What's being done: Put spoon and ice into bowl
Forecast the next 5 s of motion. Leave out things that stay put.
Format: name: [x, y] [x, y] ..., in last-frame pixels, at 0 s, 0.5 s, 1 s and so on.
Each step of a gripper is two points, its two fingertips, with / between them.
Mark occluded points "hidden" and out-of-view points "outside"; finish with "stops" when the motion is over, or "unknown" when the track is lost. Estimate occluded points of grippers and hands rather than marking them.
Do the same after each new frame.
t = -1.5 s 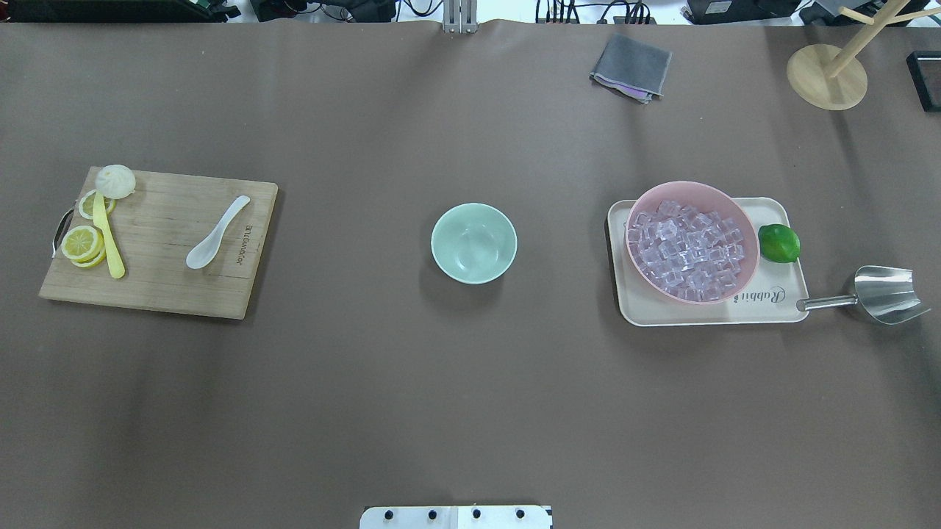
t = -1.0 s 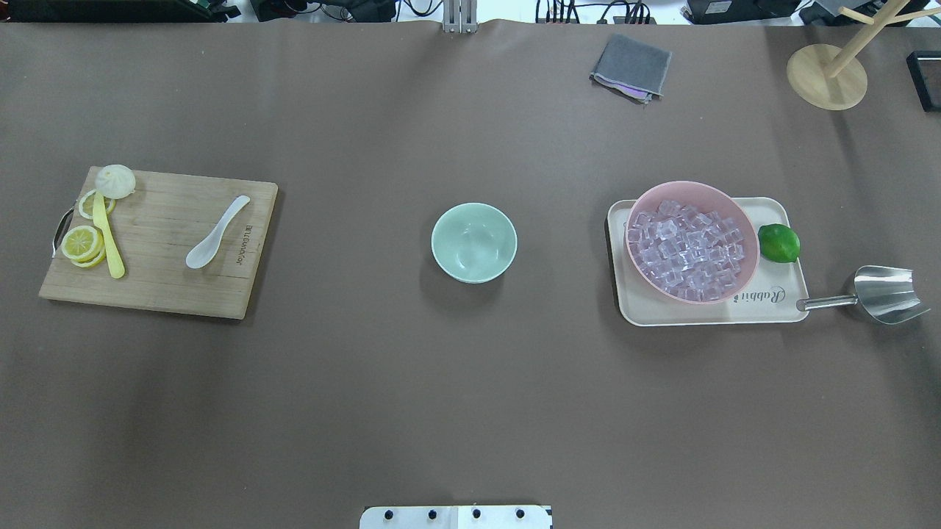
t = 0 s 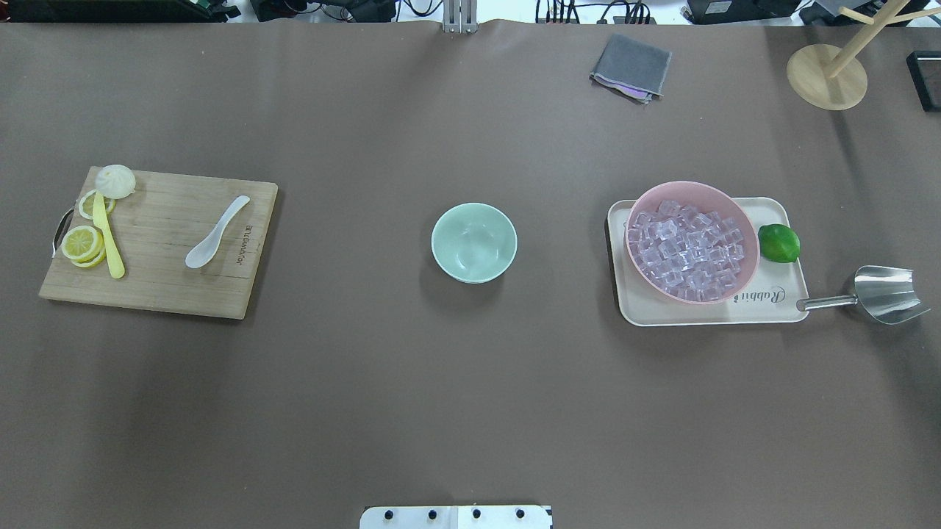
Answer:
robot's left gripper: outside outside outside outside outside [50, 167]/[101, 174] [123, 174]/[173, 180] [140, 177]/[190, 183] [140, 177]/[190, 183] [135, 179]/[185, 184] [126, 183]/[176, 189]
robot's right gripper: outside outside outside outside [849, 162]/[897, 148] [719, 183]/[770, 173] [648, 224]/[694, 214] [651, 233]/[691, 222] [652, 239]/[690, 226] [654, 240]/[688, 229] [659, 239]/[678, 233]

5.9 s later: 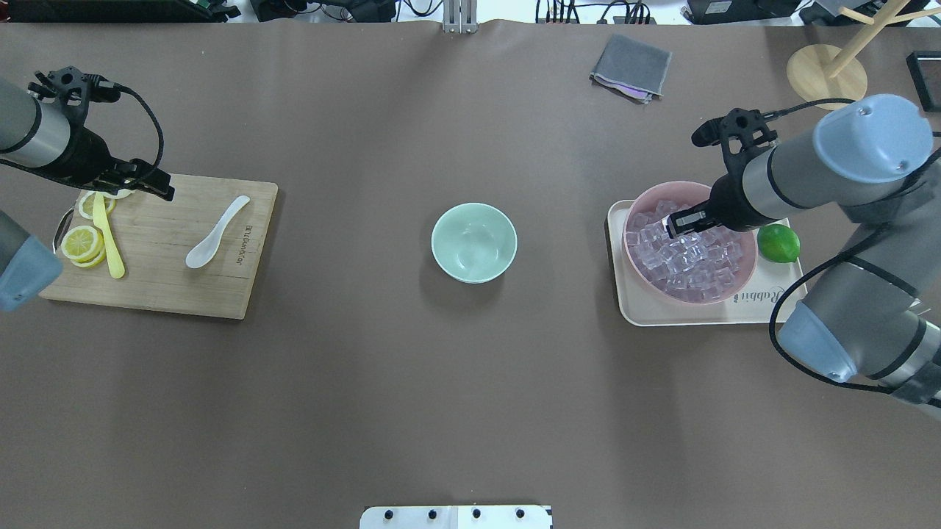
white ceramic spoon: [216, 235] [216, 235] [216, 235] [216, 235] [219, 237] [226, 238] [281, 224] [380, 228] [417, 230] [455, 232] [476, 233]
clear ice cube: [669, 226] [626, 215] [511, 228] [473, 253] [460, 258] [459, 256] stops
robot's left gripper: [119, 189]/[169, 195] [124, 194]/[174, 201] [173, 210]/[219, 222] [193, 223]/[236, 240] [204, 224]/[242, 241] [229, 228]/[238, 232] [282, 207]/[285, 208] [397, 222]/[400, 223] [461, 227]/[465, 228] [449, 203]/[472, 205] [357, 169]/[407, 177]
robot's right gripper: [670, 231]/[685, 227] [631, 219]/[646, 216] [521, 233]/[537, 231] [478, 239]/[494, 237] [458, 235]/[492, 234] [473, 234]/[529, 232] [551, 223]/[605, 219] [649, 201]/[702, 192] [716, 184]/[768, 173] [729, 185]/[781, 173] [748, 184]/[801, 172]

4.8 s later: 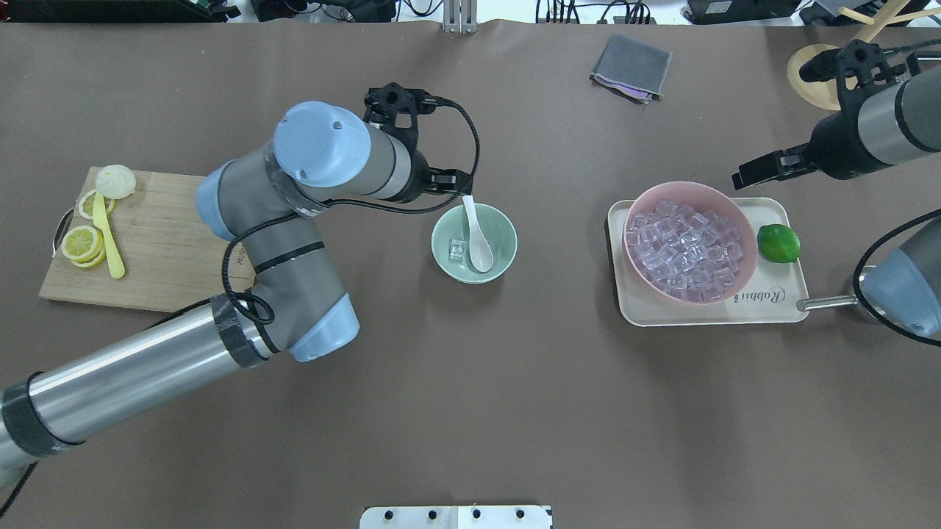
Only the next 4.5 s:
robot's left gripper: [410, 183]/[455, 187] [255, 150]/[303, 161] [53, 125]/[99, 138] outside outside outside outside outside outside outside
robot's right gripper: [736, 182]/[789, 171] [795, 180]/[848, 166] [891, 167]/outside [931, 165]/outside outside outside outside stops

